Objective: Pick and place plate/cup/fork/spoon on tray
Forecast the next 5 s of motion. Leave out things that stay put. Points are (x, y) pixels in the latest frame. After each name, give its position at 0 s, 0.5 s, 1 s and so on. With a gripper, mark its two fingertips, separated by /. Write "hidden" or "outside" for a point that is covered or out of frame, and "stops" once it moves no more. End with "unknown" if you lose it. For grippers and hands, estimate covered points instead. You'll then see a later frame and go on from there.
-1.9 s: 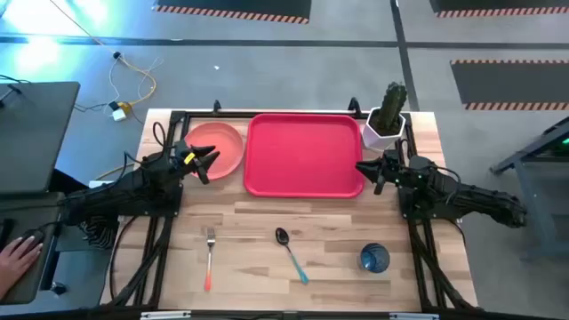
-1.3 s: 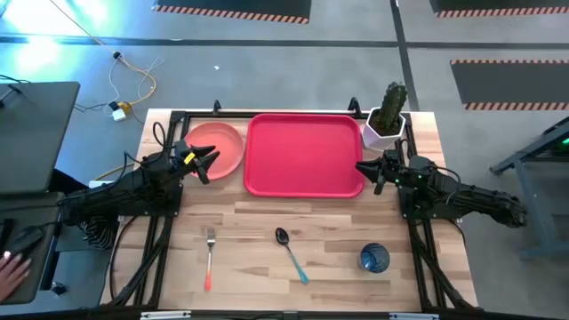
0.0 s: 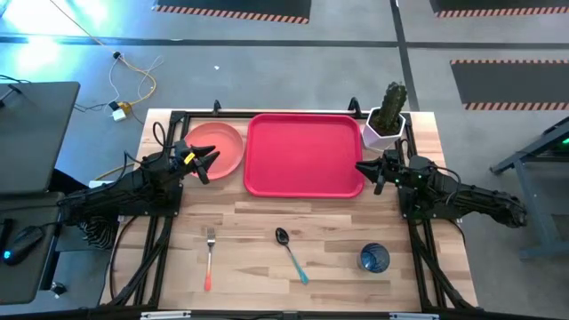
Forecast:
robot's left gripper: (216, 147)/(219, 152) (216, 147)/(219, 152) (216, 147)/(219, 152) (216, 147)/(219, 152) (216, 148)/(219, 152) (216, 148)/(219, 151) (217, 149)/(220, 152) (217, 150)/(220, 153) (217, 150)/(220, 153) (213, 139)/(215, 143) (215, 135)/(219, 142)

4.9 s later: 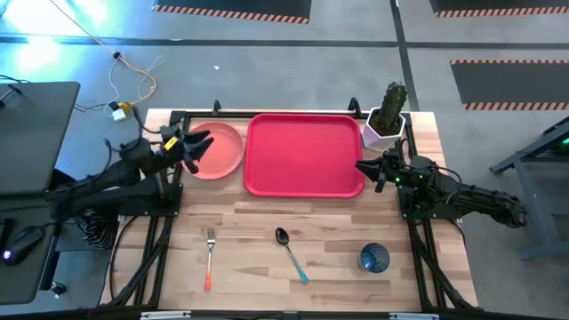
salmon pink plate: (213, 150) (213, 150) (213, 150) (213, 150) (213, 150) (213, 150) (213, 150) (218, 146) (240, 129) (272, 110) (293, 124)
robot's left gripper: (211, 132)/(215, 138) (224, 147)/(228, 155) (226, 160)/(229, 167) (226, 166)/(230, 173) (224, 169)/(229, 175) (223, 170)/(227, 177) (224, 173)/(225, 174) (229, 169)/(229, 169) (247, 151)/(247, 151) (269, 141)/(269, 141) (279, 156)/(279, 156)

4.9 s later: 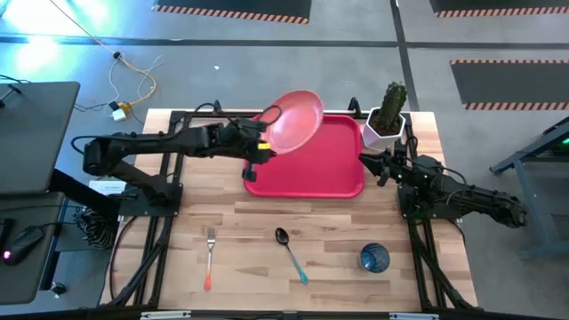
salmon pink plate: (292, 122) (300, 134) (308, 144) (306, 149) (302, 152) stops
robot's left gripper: (277, 153)/(277, 154) (282, 165)/(282, 165) (290, 168)/(290, 169) (284, 172)/(284, 172) (282, 174)/(282, 174) (282, 176)/(282, 176) (285, 175)/(284, 176) (285, 172)/(283, 176) (288, 169)/(286, 174) (282, 160)/(281, 165) (270, 153)/(271, 158)
robot's right gripper: (358, 157)/(359, 155) (359, 156)/(359, 154) (358, 157)/(359, 155) (358, 157)/(359, 155) (358, 158)/(358, 156) (357, 159)/(358, 157) (357, 159)/(358, 157) (357, 158)/(358, 157) (358, 158)/(358, 156) (360, 162)/(358, 161) (374, 160)/(371, 159)

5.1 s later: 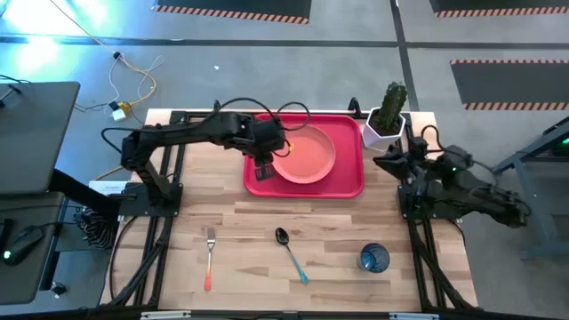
translucent blue cup: (374, 258) (374, 258) (374, 258) (374, 258) (374, 258) (374, 258) (374, 258) (374, 258) (371, 259) (363, 257) (344, 221)
robot's left gripper: (268, 151)/(270, 156) (254, 157)/(256, 162) (246, 159)/(249, 164) stops
robot's right gripper: (375, 162)/(373, 160) (387, 176)/(386, 174) (386, 192)/(387, 191) (376, 215)/(377, 214) (374, 239)/(376, 236) (376, 250)/(378, 247) (377, 246)/(378, 243) (377, 249)/(378, 246) (375, 250)/(376, 248) (370, 249)/(370, 249) (354, 213)/(354, 213)

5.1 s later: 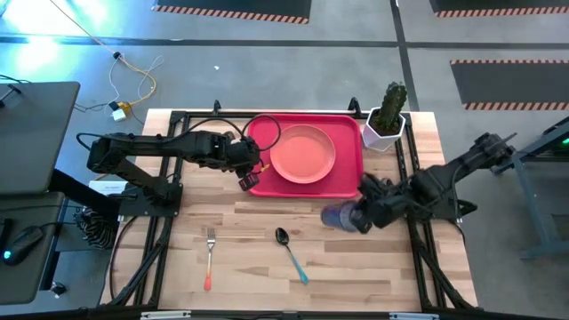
translucent blue cup: (341, 216) (337, 167) (342, 145) (343, 134) (342, 135) (344, 131) (348, 129) (346, 126) (348, 130) stops
robot's left gripper: (248, 158)/(251, 163) (248, 158)/(251, 163) (246, 151)/(249, 156) (244, 146)/(247, 150) (243, 144)/(247, 148) (243, 144)/(247, 148) (244, 143)/(247, 148) stops
robot's right gripper: (353, 207)/(353, 207) (349, 160)/(350, 160) (353, 135)/(353, 135) (350, 129)/(350, 129) (346, 130)/(346, 130) (347, 120)/(347, 120) (351, 118)/(351, 118) (346, 118)/(346, 118) (349, 123)/(349, 123) stops

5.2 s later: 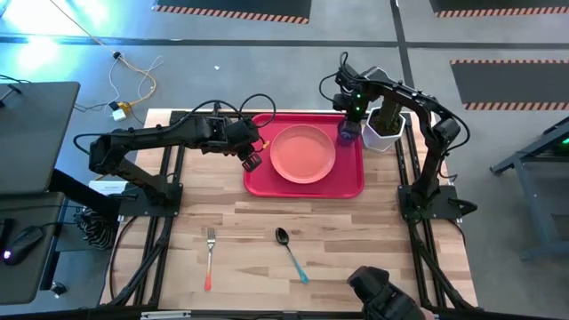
robot's left gripper: (247, 142)/(251, 146) (247, 142)/(251, 146) (248, 142)/(251, 146) (249, 148)/(252, 152) (237, 162)/(241, 166) (224, 178)/(228, 183) (217, 198)/(221, 202) (211, 213)/(216, 215) (204, 229)/(210, 230) (208, 239)/(213, 240) (209, 249)/(214, 249)
robot's right gripper: (348, 124)/(349, 121) (345, 121)/(346, 118) (345, 117)/(345, 113) (344, 115)/(346, 112) (333, 139)/(335, 136) (324, 172)/(325, 168) (325, 195)/(326, 191) (325, 194)/(326, 190) stops

